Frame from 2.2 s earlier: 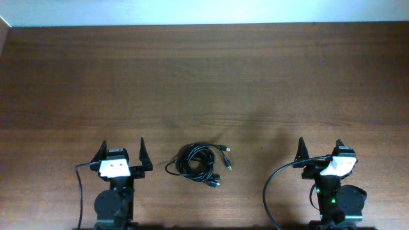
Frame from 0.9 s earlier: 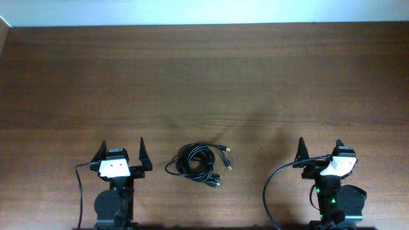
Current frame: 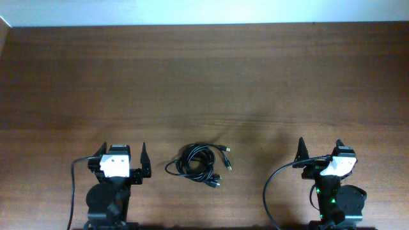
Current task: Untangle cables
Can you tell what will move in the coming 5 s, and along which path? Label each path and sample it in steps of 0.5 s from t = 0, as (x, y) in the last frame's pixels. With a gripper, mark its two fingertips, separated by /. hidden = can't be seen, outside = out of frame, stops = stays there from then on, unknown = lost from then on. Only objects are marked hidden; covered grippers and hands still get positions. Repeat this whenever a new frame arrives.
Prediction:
tangled black cable bundle: (198, 164) (198, 164) (198, 164) (198, 164) (199, 156) (200, 134) (214, 130) (228, 137) (234, 160) (240, 150) (251, 157)
robot's left gripper: (107, 143)/(143, 143) (131, 132)/(163, 142) (168, 146)/(193, 159) (179, 153)/(195, 163) (188, 158)/(188, 158) (188, 124)/(188, 124) (187, 113)/(187, 113) (210, 124)/(210, 124) (221, 149)/(221, 149) (235, 134)/(235, 134) (242, 141)/(242, 141)
robot's right gripper: (302, 138)/(335, 140) (302, 138)/(335, 140) (302, 138)/(335, 140) (302, 138)/(335, 140) (302, 138)/(335, 140) (302, 138)/(335, 140) (287, 159)/(316, 153) (269, 160)/(283, 143) (272, 143)/(286, 128) (268, 156)/(277, 141) (270, 149)/(278, 133)

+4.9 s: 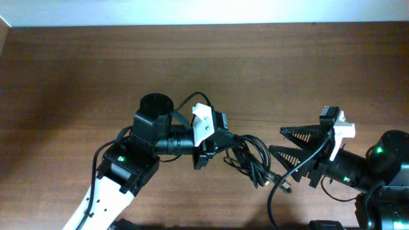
tangled black cable bundle: (251, 158) (254, 150) (261, 85) (302, 77) (299, 77) (297, 77) (291, 96) (286, 115) (290, 125) (294, 136) (291, 139)
robot's left gripper: (242, 141)/(242, 141) (248, 136)/(248, 136) (229, 76)/(229, 76) (275, 80)/(275, 80) (286, 86)/(286, 86) (282, 82)/(282, 82) (273, 112)/(273, 112) (269, 115)/(268, 129) (254, 135)/(241, 163) (254, 134)/(241, 161) (200, 102)/(224, 108)
robot's right gripper: (271, 147)/(280, 131) (269, 158)/(273, 145) (287, 116)/(303, 123) (290, 110)/(298, 123) (298, 97)/(310, 115) (304, 103)/(315, 115) (305, 106)/(316, 111) (305, 108)/(305, 108) (299, 109)/(301, 109) (309, 134)/(341, 151) (298, 139)/(326, 147)

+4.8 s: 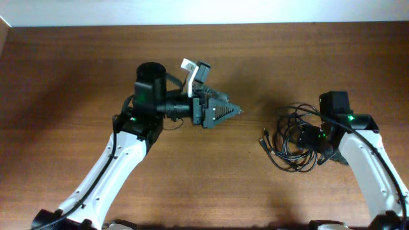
tangled black cable bundle: (295, 140) (285, 137) (272, 106) (249, 120) (238, 132) (245, 140) (246, 144) (246, 145) (242, 136) (245, 137) (252, 131)
robot's left gripper: (228, 99)/(239, 110) (191, 102)/(217, 107) (187, 101)/(211, 114) (215, 107)/(237, 141) (216, 114)/(238, 145) (225, 125)/(225, 126) (230, 132)/(232, 136) (227, 131)/(230, 134) (221, 119)/(224, 121) (237, 119)/(239, 123) (225, 103)/(251, 134)
robot's right gripper: (303, 143)/(334, 154) (296, 146)/(309, 148) (289, 111)/(289, 111) (274, 116)/(274, 116) (257, 125)/(257, 125) (257, 129)/(257, 129) (254, 126)/(254, 126) (254, 126)/(254, 125) (265, 118)/(270, 114) (248, 138)/(258, 120) (263, 114)/(263, 114)

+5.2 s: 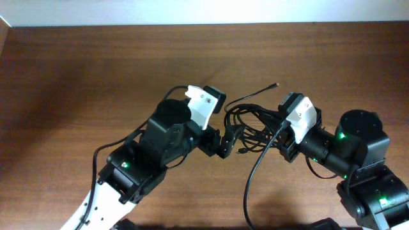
tangled black cable bundle: (253, 125) (255, 124) (253, 131) (236, 111) (256, 119) (257, 118) (262, 122) (257, 121) (249, 119) (240, 116) (227, 116)
robot's left gripper: (214, 106)/(244, 127) (236, 123)/(236, 123) (235, 119)/(236, 120) (213, 101)/(214, 101) (238, 112)/(239, 112) (238, 110)/(239, 110) (228, 115)/(229, 115) (221, 111)/(222, 111) (220, 100)/(221, 101) (215, 102)/(216, 102) (189, 106)/(190, 106)
robot's right gripper: (263, 113)/(263, 113) (264, 111)/(264, 111) (255, 121)/(277, 98) (265, 135)/(290, 109) (277, 120)/(281, 117) (278, 116)/(279, 116) (325, 107)/(325, 107) (361, 117)/(390, 131) (269, 144)/(294, 124) (277, 134)/(277, 134) (294, 124)/(294, 124)

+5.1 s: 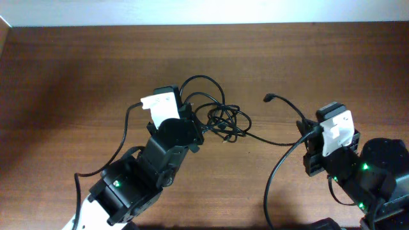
tangled black cable bundle: (225, 116) (236, 116) (249, 121) (244, 123) (235, 123) (231, 117) (250, 126) (258, 155) (247, 132) (244, 122) (250, 126)
robot's left gripper: (188, 105)/(188, 105) (218, 99)/(219, 99) (234, 103)/(234, 103) (217, 103)/(218, 103) (209, 110)/(209, 110) (209, 101)/(210, 101) (226, 99)/(227, 99) (250, 129)/(250, 130) (235, 114)/(235, 114) (232, 102)/(233, 102) (235, 104)/(236, 104)
robot's right gripper: (298, 122)/(300, 121) (273, 143)/(305, 119) (278, 129)/(278, 129) (272, 128)/(272, 128) (293, 109)/(293, 109) (284, 123)/(319, 111) (270, 139)/(296, 118) (285, 121)/(318, 107) (300, 125)/(343, 118) (271, 146)/(303, 126) (270, 142)/(302, 122)

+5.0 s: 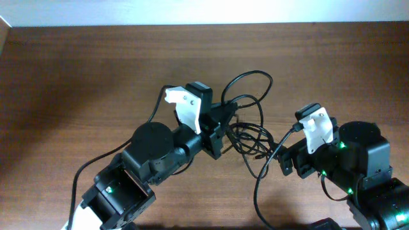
tangled black cable bundle: (249, 126) (264, 128) (247, 119) (224, 90) (215, 87) (208, 91) (204, 91) (215, 97) (229, 105) (242, 109) (245, 102)
robot's left gripper: (234, 104)/(235, 104) (247, 118)/(247, 118) (230, 108)/(231, 108) (193, 69)/(193, 68) (178, 58)/(178, 58) (149, 66)/(149, 66) (143, 69)/(143, 69) (186, 65)/(186, 64) (218, 62)/(218, 62) (221, 68)/(222, 68) (236, 67)/(236, 67)
robot's right gripper: (270, 142)/(303, 122) (306, 108)/(338, 106) (294, 129)/(334, 125) (253, 123)/(283, 117) (278, 109)/(309, 119) (317, 112)/(353, 129) (327, 108)/(366, 123) (319, 111)/(362, 118) (257, 124)/(287, 119) (262, 127)/(295, 123) (260, 114)/(293, 112)

